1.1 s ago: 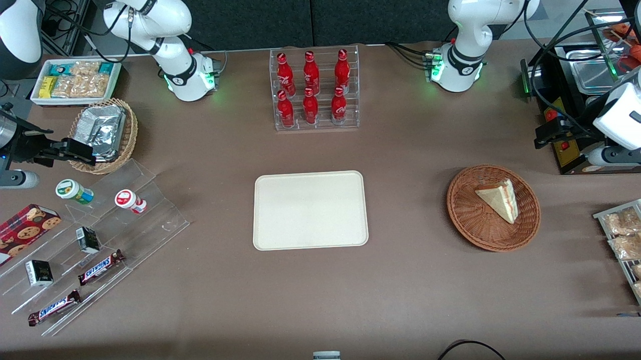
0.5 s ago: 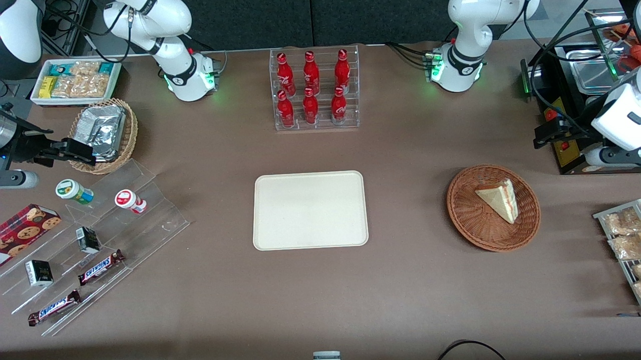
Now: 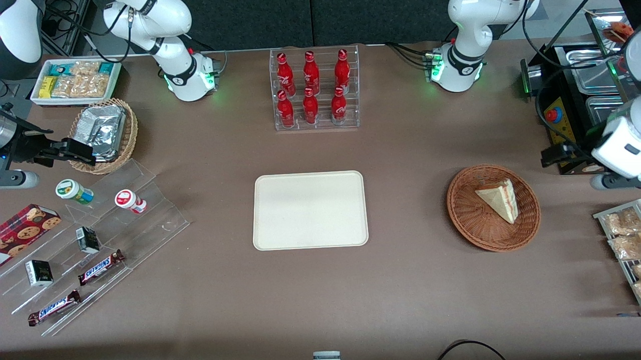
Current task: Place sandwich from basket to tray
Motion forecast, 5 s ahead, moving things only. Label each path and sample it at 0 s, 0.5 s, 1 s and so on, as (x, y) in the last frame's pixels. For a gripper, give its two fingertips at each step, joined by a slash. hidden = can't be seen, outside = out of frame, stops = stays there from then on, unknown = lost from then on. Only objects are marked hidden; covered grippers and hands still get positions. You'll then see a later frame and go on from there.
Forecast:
triangular sandwich: (500, 200) (500, 200) (500, 200) (500, 200) (500, 200) (500, 200) (500, 200) (500, 200) (501, 201) (497, 196) (461, 183)
gripper: (544, 163)/(585, 159) (548, 182)/(577, 169) (523, 188)/(543, 169) (508, 190)/(524, 171) (502, 192)/(519, 174) (494, 194)/(511, 176) (492, 196)/(508, 179) (492, 198)/(504, 185) (497, 195)/(500, 192) (502, 187)/(506, 184) (456, 165)/(461, 163)

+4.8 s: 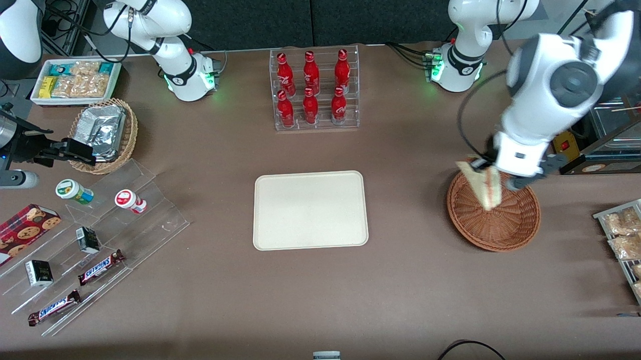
triangular sandwich: (483, 183) (416, 182) (368, 186) (336, 195) (327, 202) stops
gripper: (481, 170)/(486, 167) (406, 161)/(411, 160) (360, 162)/(365, 162) (329, 179)/(333, 179) (327, 192)/(332, 192) (323, 192)/(329, 191) (315, 194)/(336, 192) (325, 198)/(355, 191) (372, 192)/(404, 176) (429, 167)/(467, 150) (507, 136)/(549, 124)

